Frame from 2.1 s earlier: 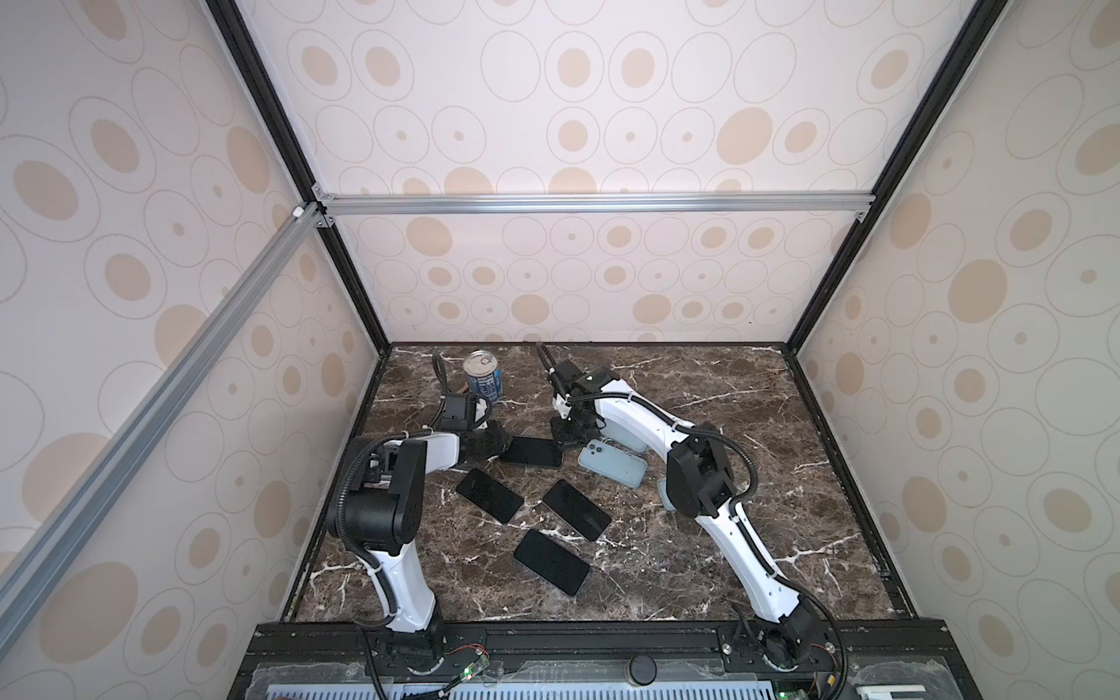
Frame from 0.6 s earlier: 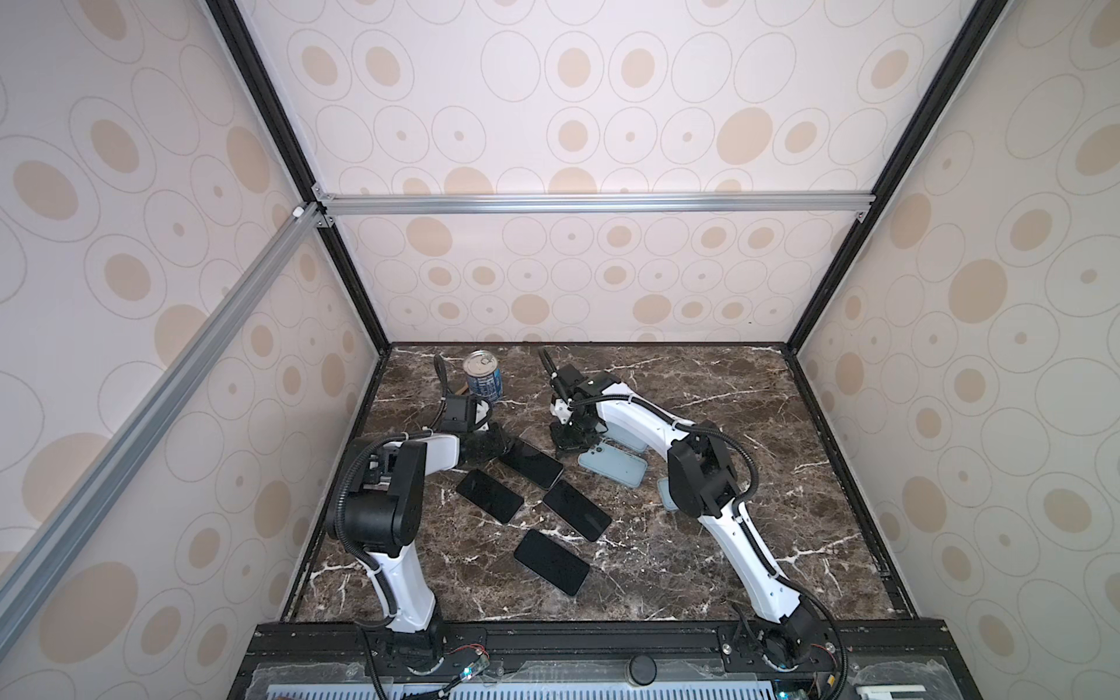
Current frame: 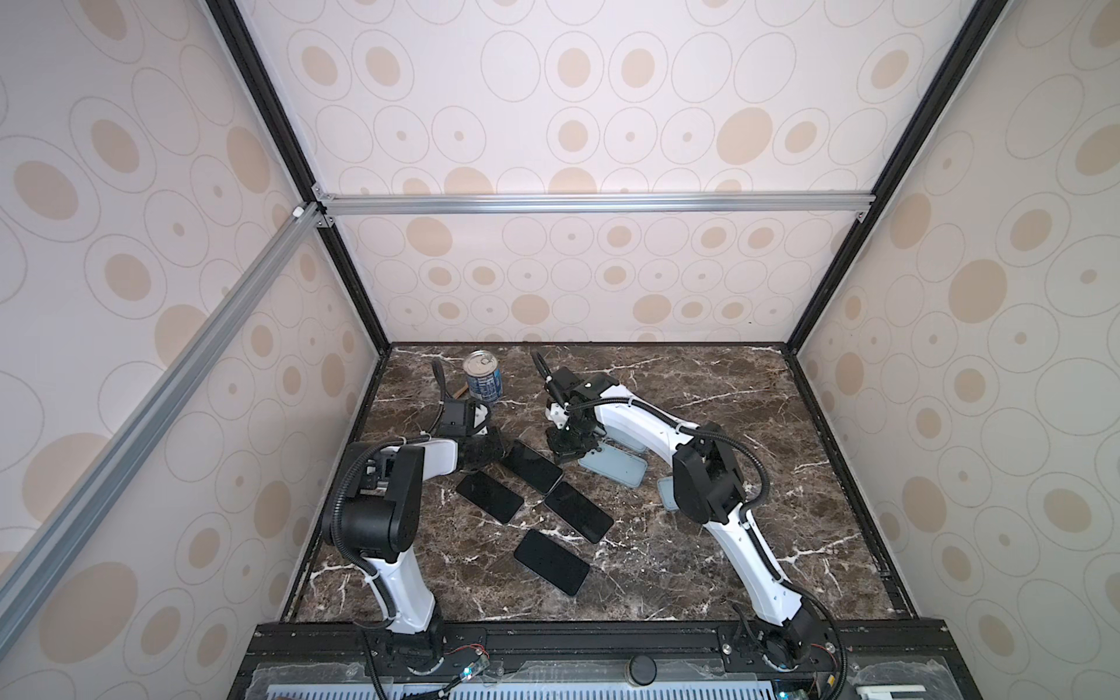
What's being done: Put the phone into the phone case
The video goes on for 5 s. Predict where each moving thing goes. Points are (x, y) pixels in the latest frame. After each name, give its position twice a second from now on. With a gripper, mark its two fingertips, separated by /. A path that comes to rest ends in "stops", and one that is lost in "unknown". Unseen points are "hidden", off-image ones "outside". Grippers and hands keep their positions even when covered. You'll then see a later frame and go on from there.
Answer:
black phone: (530, 467) (530, 467) (530, 467) (530, 467) (530, 467) (530, 467) (530, 467) (530, 467) (530, 467) (530, 467) (541, 443)
left gripper: (506, 444)/(499, 457) (506, 444)/(499, 457) (506, 444)/(499, 457) (506, 444)/(499, 457) (494, 433)/(492, 447) (481, 422)/(485, 437) (473, 415)/(480, 430) stops
right gripper: (553, 453)/(565, 459) (557, 460)/(569, 466) (554, 461)/(566, 466) (548, 464)/(560, 471) (538, 462)/(551, 471) (528, 460)/(543, 471) (519, 463)/(535, 475) (519, 470)/(535, 482) (520, 471)/(535, 483) (521, 471)/(537, 482) (534, 448)/(550, 456)

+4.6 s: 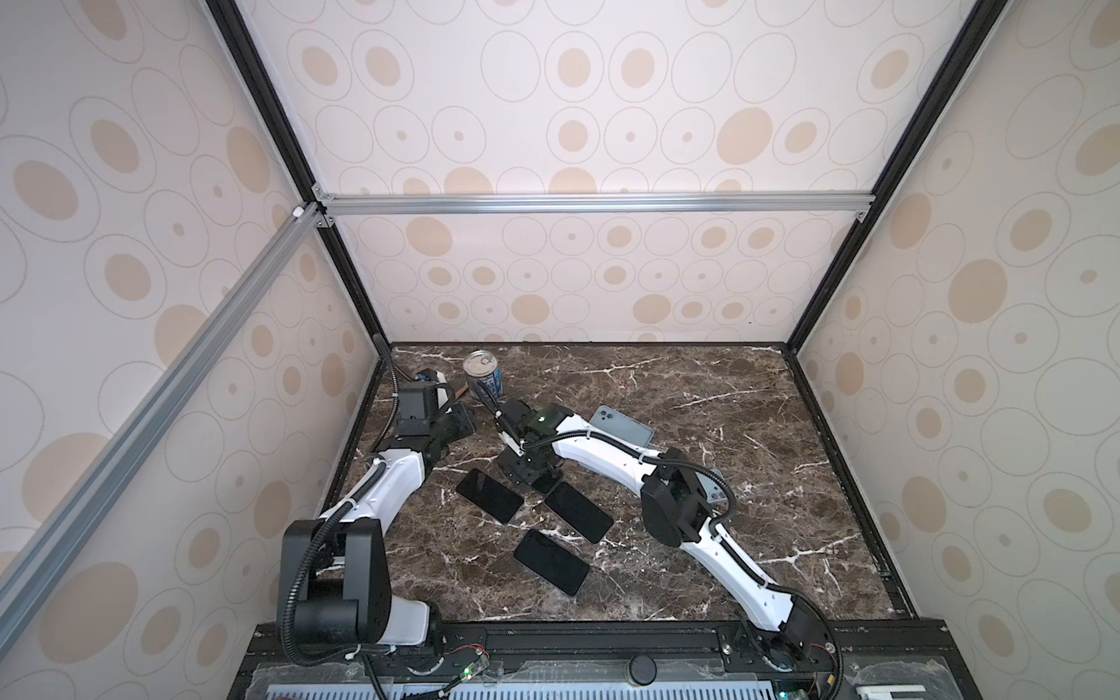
black phone: (530, 467) (544, 437) (549, 409) (542, 401) stops
left gripper: (467, 415)/(474, 430) (465, 415)/(472, 430) (464, 415)/(471, 430) (463, 414)/(470, 429) (492, 417)/(495, 437) (517, 433)/(517, 457) (506, 462)/(507, 485) (507, 462)/(509, 485) (512, 464)/(514, 486) (525, 469)/(525, 488) (538, 474)/(536, 491)
right gripper: (521, 471)/(537, 481) (538, 442)/(554, 450) (544, 415)/(560, 421) (536, 401)/(551, 411) (552, 450)/(570, 465) (573, 508)/(594, 525) (572, 525)/(593, 541) (571, 524)/(593, 539) stops

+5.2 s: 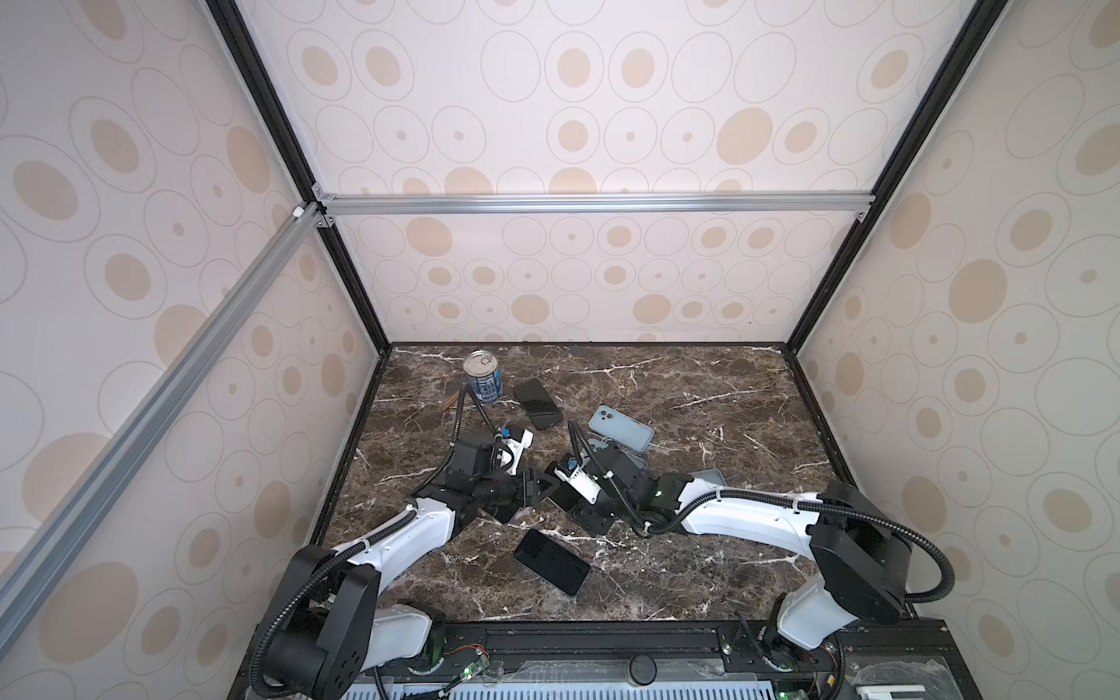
black phone with silver rim: (576, 499) (576, 486) (568, 410) (566, 398) (566, 397) (565, 396) (597, 414) (636, 437) (653, 452) (635, 455) (630, 464)
left gripper: (543, 476)/(541, 492) (554, 466)/(551, 480) (547, 407)/(540, 420) (543, 399)/(536, 412) (540, 398)/(533, 412) (536, 397)/(529, 413) (553, 409)/(547, 425) (575, 423)/(571, 439) (587, 439)/(584, 455) (585, 456)/(581, 473) (578, 464)/(575, 480)
right gripper: (576, 516)/(599, 532) (579, 512)/(601, 525) (592, 446)/(618, 478) (591, 430)/(615, 455) (593, 418)/(611, 430) (595, 407)/(608, 406) (619, 418)/(628, 422) (649, 436)/(653, 449) (662, 446)/(664, 465) (650, 446)/(652, 462) (644, 452)/(647, 467)

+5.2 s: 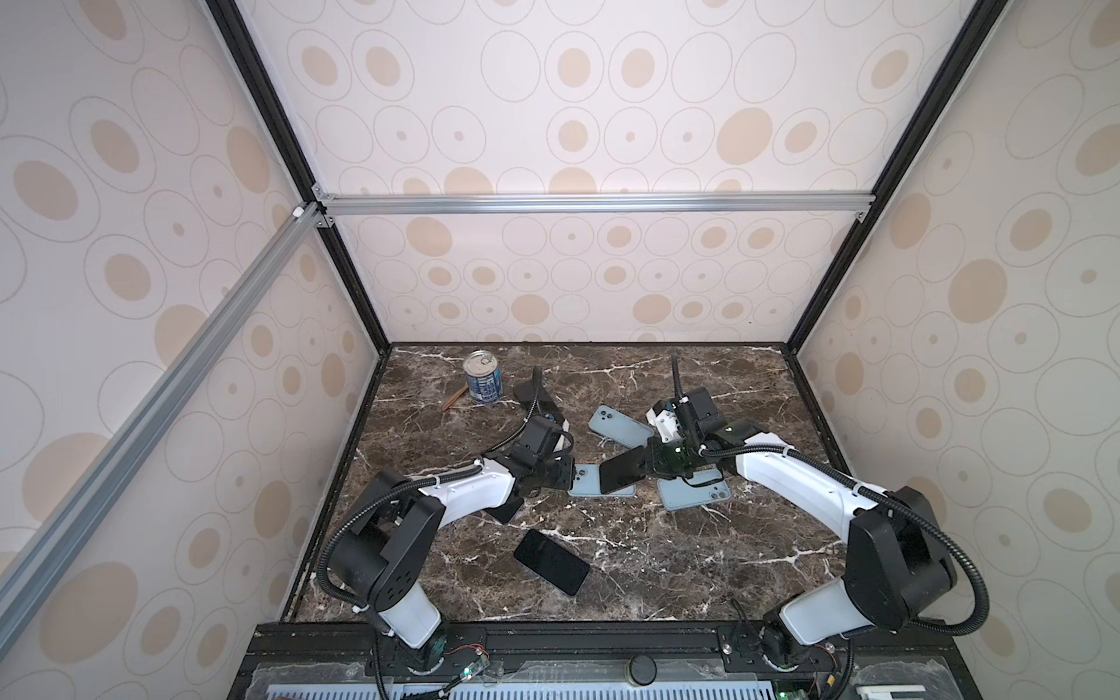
black phone with silver rim: (628, 467) (614, 466) (614, 470) (616, 471) (616, 471) (606, 471) (600, 469) (596, 468) (596, 470) (602, 474) (605, 474)
right gripper: (642, 455)/(646, 469) (632, 455)/(635, 469) (637, 459)/(640, 473) (639, 461)/(642, 475) (639, 462)/(642, 476) (629, 461)/(632, 475) (622, 460)/(626, 474) (619, 459)/(623, 473) (619, 462)/(623, 475) (625, 461)/(631, 476) (630, 454)/(637, 470)

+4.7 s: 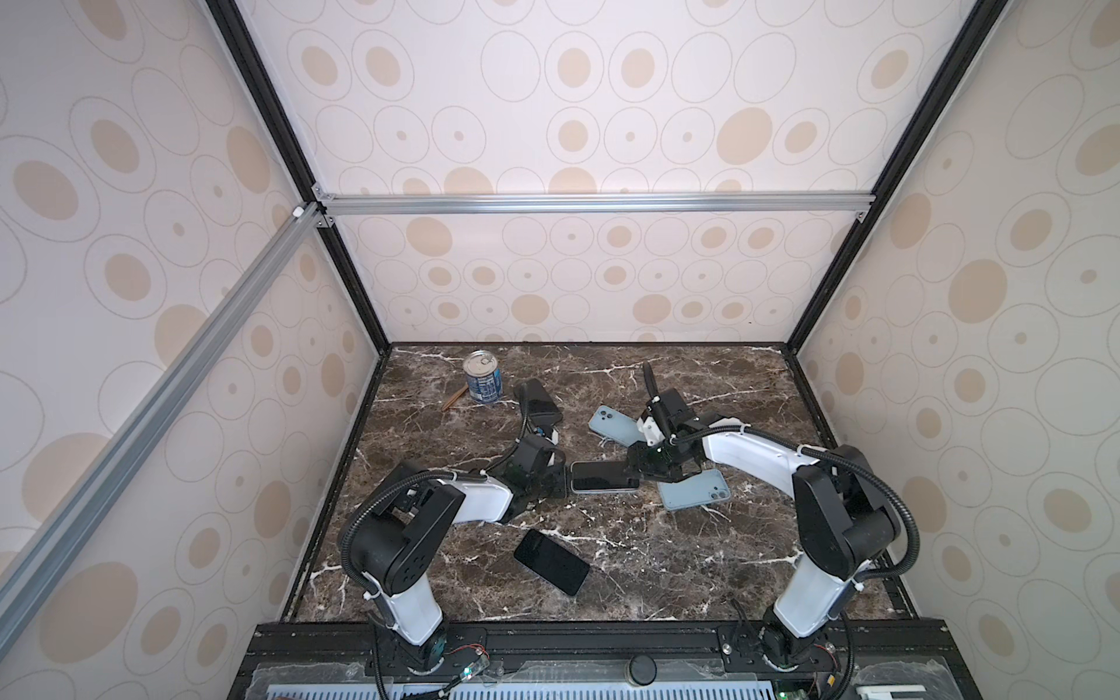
black phone with silver rim: (605, 474) (605, 474) (605, 474) (605, 474) (604, 474) (602, 474) (599, 474) (600, 488) (605, 508) stops
light blue phone case: (605, 476) (605, 476) (605, 476) (605, 476) (604, 476) (602, 476) (599, 476) (600, 489) (605, 509) stops
left gripper: (571, 471)/(569, 486) (566, 466)/(564, 485) (562, 464)/(560, 485) (569, 473)/(567, 488) (571, 469)/(569, 485) (568, 470)/(567, 486) (566, 471)/(564, 487) (568, 477)/(565, 492) (573, 483)/(567, 499) (565, 486)/(562, 504) (569, 493)/(564, 509)
right gripper: (628, 459)/(635, 474) (632, 451)/(637, 467) (637, 448)/(642, 464) (641, 464)/(646, 478) (639, 464)/(642, 478) (635, 463)/(639, 477) (629, 462)/(633, 476) (608, 466)/(614, 480) (601, 470)/(609, 482) (635, 483)/(642, 495) (637, 503)/(643, 516)

